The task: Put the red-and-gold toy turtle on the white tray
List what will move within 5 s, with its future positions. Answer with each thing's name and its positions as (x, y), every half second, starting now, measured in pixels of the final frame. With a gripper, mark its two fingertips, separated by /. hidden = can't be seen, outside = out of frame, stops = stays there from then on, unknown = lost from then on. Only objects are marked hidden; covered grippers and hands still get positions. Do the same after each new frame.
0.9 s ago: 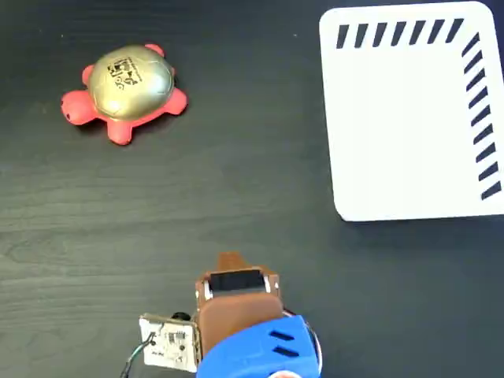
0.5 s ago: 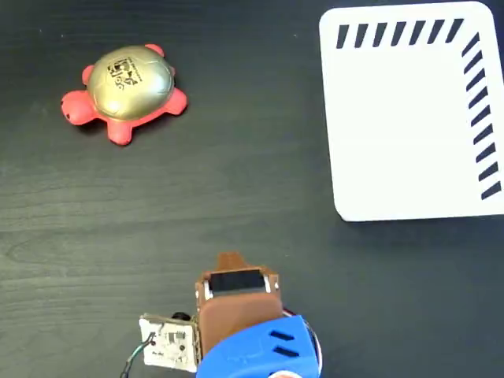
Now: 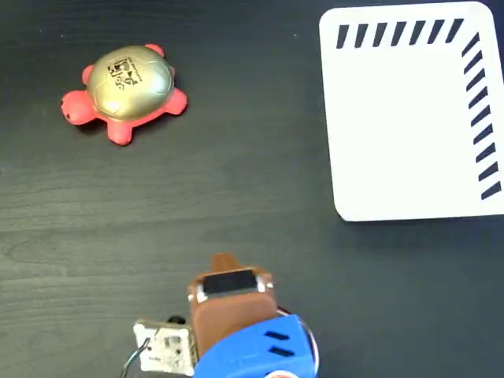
red-and-gold toy turtle: (126, 93) (126, 93) (126, 93) hidden hidden hidden hidden hidden hidden hidden (240, 53)
brown robot gripper: (222, 255)/(224, 262) (195, 182)/(201, 201) (169, 108)/(177, 139) (132, 55)/(148, 109) (131, 52)/(149, 117) (132, 52)/(150, 120) (131, 52)/(148, 119) (131, 52)/(146, 116) (140, 42)/(154, 108) (157, 23)/(171, 97) (250, 12)/(254, 92)

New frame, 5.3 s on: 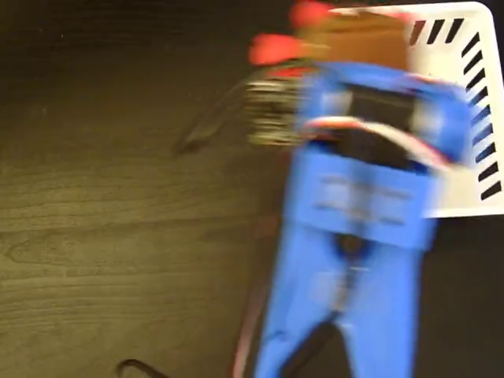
red-and-gold toy turtle: (343, 54) (424, 107) (416, 95) (411, 96) (406, 96) stops
brown robot gripper: (361, 13)/(351, 94) (447, 72)/(426, 139) (436, 61)/(417, 126) (434, 59)/(416, 130) (433, 57)/(414, 134) (432, 55)/(413, 137) (429, 53)/(411, 137) (407, 43)/(392, 123) (307, 38)/(302, 94) (205, 80)/(208, 107) (215, 150)/(217, 170)

